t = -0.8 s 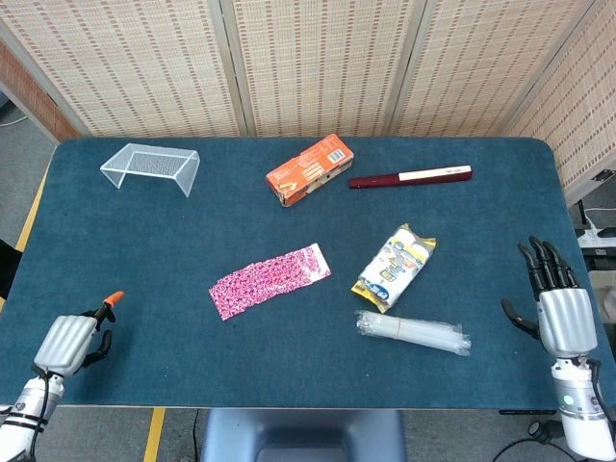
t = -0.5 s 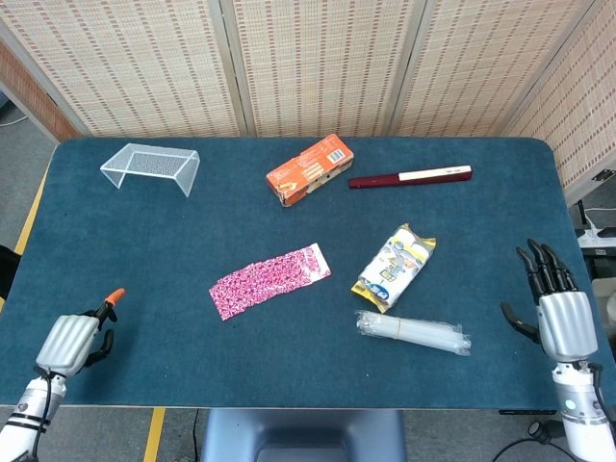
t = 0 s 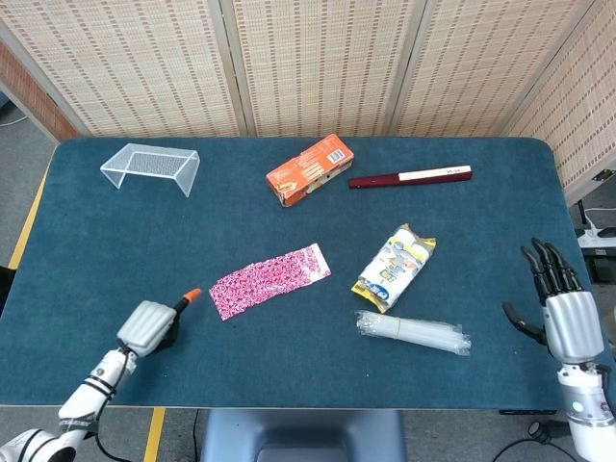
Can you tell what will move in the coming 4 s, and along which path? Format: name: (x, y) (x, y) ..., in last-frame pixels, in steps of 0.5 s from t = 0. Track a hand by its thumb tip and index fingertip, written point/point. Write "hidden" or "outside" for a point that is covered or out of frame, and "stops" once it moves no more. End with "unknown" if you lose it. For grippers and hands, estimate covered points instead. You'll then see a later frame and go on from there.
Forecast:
pink patterned playing card: (225, 301) (225, 301) (220, 300) (197, 302) (180, 305) stops
pink patterned playing card: (227, 298) (227, 298) (227, 298) (227, 298) (227, 298) (227, 298) (227, 298) (226, 300) (208, 318)
left robot hand: (178, 320)/(199, 291) (200, 320)/(221, 296) (206, 322)/(227, 299) (184, 330)/(203, 303) (160, 331)/(176, 307) (189, 326)/(208, 300) (205, 327)/(226, 303) (202, 329)/(222, 305) (185, 342)/(202, 321)

